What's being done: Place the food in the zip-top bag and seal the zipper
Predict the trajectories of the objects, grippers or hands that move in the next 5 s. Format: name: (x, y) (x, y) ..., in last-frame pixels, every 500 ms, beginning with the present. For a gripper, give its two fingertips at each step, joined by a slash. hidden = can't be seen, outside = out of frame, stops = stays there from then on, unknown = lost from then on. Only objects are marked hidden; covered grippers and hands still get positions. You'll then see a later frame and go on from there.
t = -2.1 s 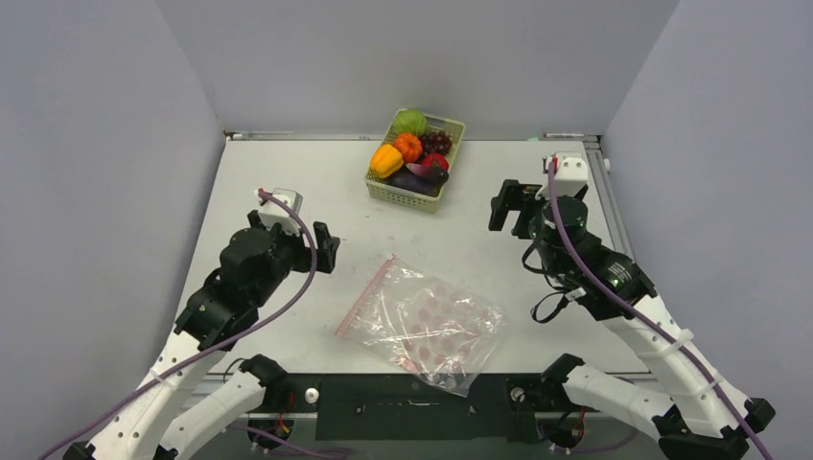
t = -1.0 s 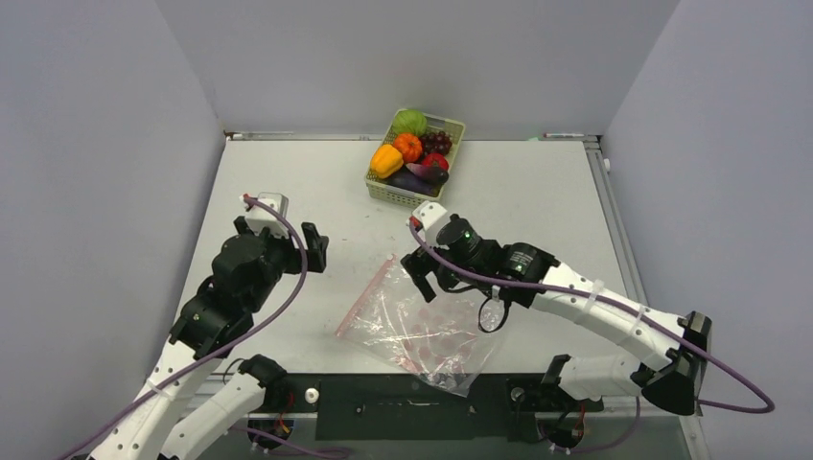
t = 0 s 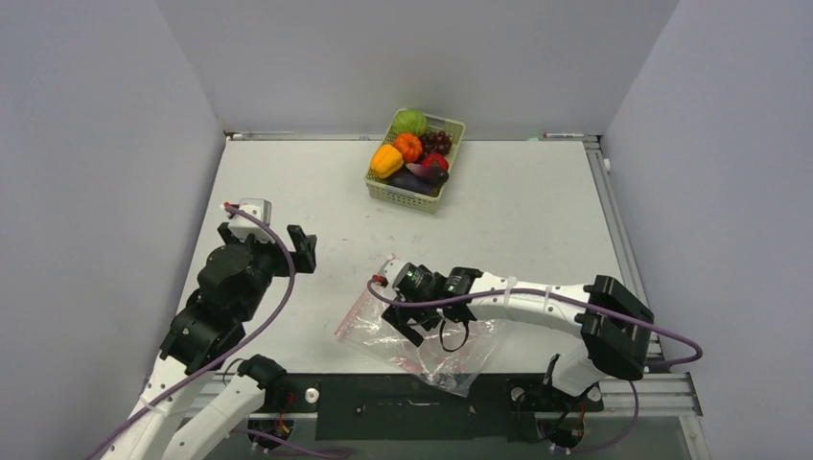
clear zip-top bag with pink zipper: (422, 325) (421, 326) (420, 324) (420, 318) (415, 310) (409, 294) (413, 288) (416, 284) (411, 287) (410, 286) (393, 279)
robot's left gripper: (269, 232)/(314, 235) (269, 233)/(313, 235) (269, 233)/(313, 235) (269, 233)/(313, 235) (271, 234)/(315, 234) (281, 236)/(321, 233) (309, 246)/(339, 242) (329, 264)/(351, 261) (339, 275)/(354, 273) (350, 280)/(352, 279) (350, 271)/(351, 271)
robot's right gripper: (411, 335)/(433, 304) (412, 342)/(430, 315) (415, 334)/(421, 326) (421, 323)/(423, 320) (420, 311)/(422, 308) (419, 294)/(421, 291) (423, 293)/(425, 289) (423, 293)/(424, 289) (417, 297)/(418, 293) (415, 295)/(415, 291) (411, 296)/(421, 270)

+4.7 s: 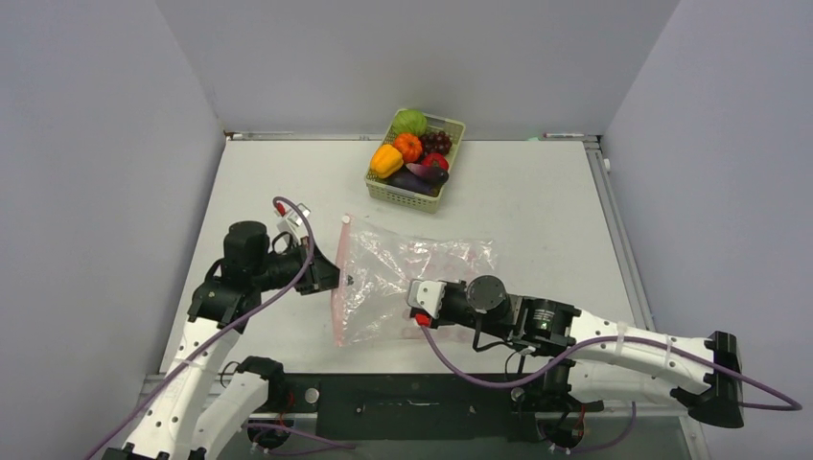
clear zip-top bag with pink zipper: (409, 285) (381, 275) (354, 227) (344, 228) (336, 230) (332, 232) (331, 234) (337, 234) stops
robot's left gripper: (351, 278)/(352, 278) (345, 258)/(346, 258) (319, 218)/(320, 218) (324, 215)/(326, 215) (336, 218)/(338, 218) (334, 220)/(336, 220) (334, 220)/(336, 220) (331, 220)/(333, 220) (313, 218)/(316, 219) (302, 214)/(304, 214) (295, 206)/(297, 207)
robot's right gripper: (414, 293)/(415, 289) (411, 293)/(429, 255) (399, 256)/(432, 222) (367, 235)/(406, 209) (347, 226)/(389, 208) (345, 218)/(388, 204) (340, 224)/(381, 211) (349, 230)/(375, 221) (376, 227)/(379, 226) (385, 227)/(388, 226) (369, 227)/(372, 226)

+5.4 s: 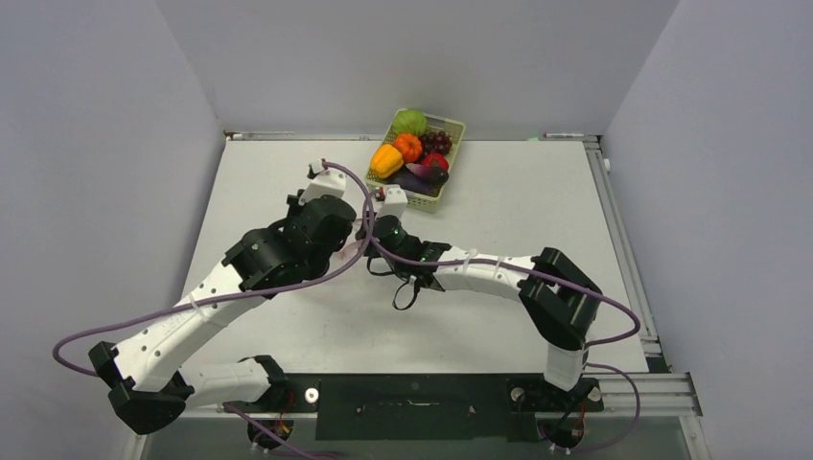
light green plastic basket: (415, 159) (415, 159) (415, 159) (415, 159) (415, 159) (415, 159) (415, 159) (415, 159) (414, 161) (412, 166) (428, 196)
green cabbage: (410, 123) (410, 123) (410, 123) (410, 123) (410, 123) (410, 123) (410, 123) (410, 123) (408, 125) (399, 132) (411, 159)
small orange pumpkin: (406, 147) (406, 147) (406, 147) (406, 147) (406, 147) (406, 147) (406, 147) (406, 147) (405, 149) (400, 155) (416, 184)
yellow bell pepper: (386, 161) (386, 161) (386, 161) (386, 161) (386, 161) (386, 161) (386, 161) (386, 161) (386, 164) (385, 171) (403, 204)
bunch of dark red grapes: (436, 142) (436, 142) (436, 142) (436, 142) (436, 142) (436, 142) (436, 142) (436, 142) (434, 144) (427, 147) (441, 173)
red tomato: (434, 165) (434, 165) (434, 165) (434, 165) (434, 165) (434, 165) (434, 165) (434, 165) (434, 166) (432, 169) (449, 196)
slender purple eggplant: (428, 173) (428, 173) (428, 173) (428, 173) (428, 173) (428, 173) (428, 173) (428, 173) (427, 174) (426, 178) (443, 207)
plump dark eggplant: (412, 183) (412, 183) (412, 183) (412, 183) (412, 183) (412, 183) (412, 183) (412, 183) (412, 185) (413, 190) (432, 221)
robot's left gripper: (298, 216)/(300, 217) (297, 218)/(299, 219) (300, 222)/(302, 222) (300, 221)/(302, 222) (302, 225)/(304, 226) stops
robot's right gripper: (358, 235)/(367, 234) (346, 243)/(374, 238) (336, 238)/(369, 232) (338, 233)/(374, 226) (375, 207)/(411, 203) (418, 181)/(456, 181) (425, 185)/(457, 187) (433, 182)/(452, 184) (437, 188)/(445, 189) (444, 191)/(448, 191) (467, 221)/(471, 221)

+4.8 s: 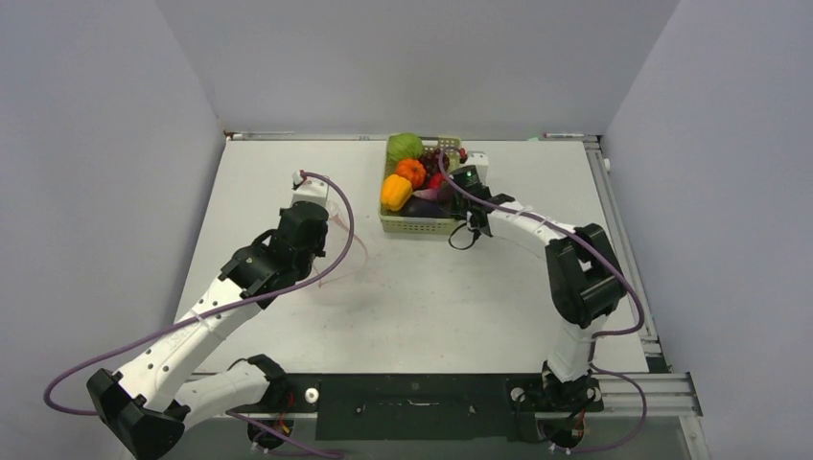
light green plastic basket: (422, 186) (442, 218) (456, 232) stops
green cabbage: (405, 149) (423, 181) (437, 194) stops
small orange pumpkin: (410, 173) (429, 208) (444, 223) stops
yellow bell pepper: (396, 192) (416, 231) (430, 246) stops
bunch of dark red grapes: (434, 163) (453, 195) (467, 208) stops
red tomato: (442, 186) (463, 218) (477, 234) stops
slender purple eggplant: (436, 196) (458, 230) (474, 246) (476, 245) (479, 243) stops
plump dark eggplant: (424, 208) (447, 247) (461, 264) stops
robot's right gripper: (458, 208)/(462, 208) (482, 243)/(486, 243) (499, 263)/(503, 263) (500, 258)/(518, 258) (487, 223)/(513, 222) (454, 206)/(492, 203) (429, 195)/(463, 191) (423, 193)/(456, 189) (423, 193)/(456, 190) (430, 193)/(450, 191) (437, 187)/(457, 185)

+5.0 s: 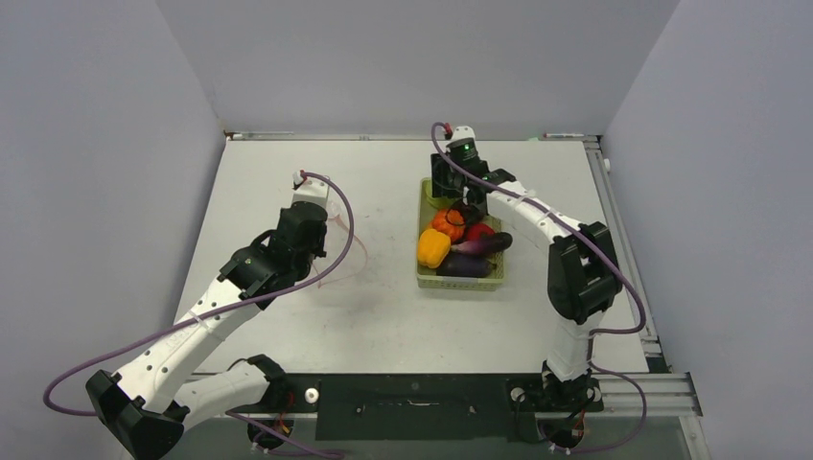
green cabbage: (442, 191) (445, 182) (420, 202) (380, 228) (355, 246) (347, 256) (346, 256) (339, 240) (330, 247) stops
robot's right gripper: (437, 187)/(457, 185) (438, 176)/(459, 173) (414, 199)/(436, 192) (376, 230)/(394, 219) (351, 249)/(367, 235) (344, 257)/(361, 245) (339, 257)/(359, 244) (328, 243)/(358, 229) (328, 244)/(363, 228) (352, 234)/(390, 220) (418, 215)/(459, 210)

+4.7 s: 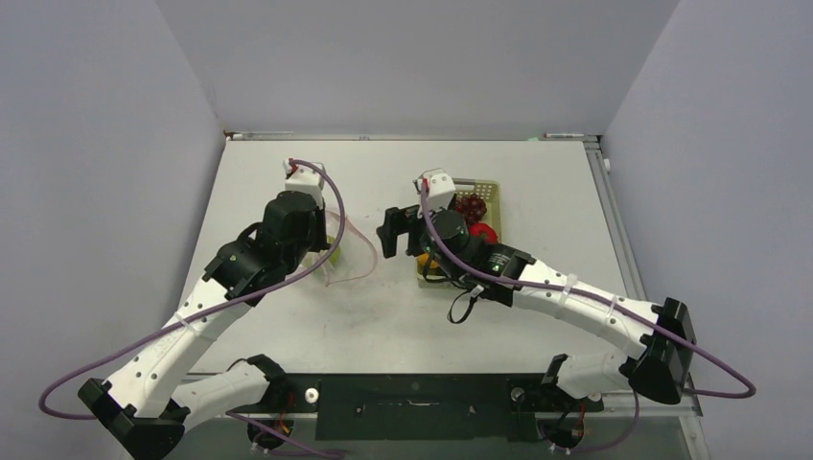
small orange pumpkin: (447, 225) (447, 225) (447, 225) (447, 225) (448, 224) (448, 223) (451, 220) (445, 219) (421, 218) (386, 229) (360, 254)
robot's right gripper: (379, 229)/(419, 217) (435, 214)/(476, 210) (448, 214)/(486, 214) (437, 221)/(473, 221) (434, 224)/(468, 226) (434, 222)/(467, 225) (436, 221)/(466, 224) (436, 210)/(467, 211) (409, 221)/(441, 214) (375, 240)/(403, 222) (351, 274)/(374, 250)

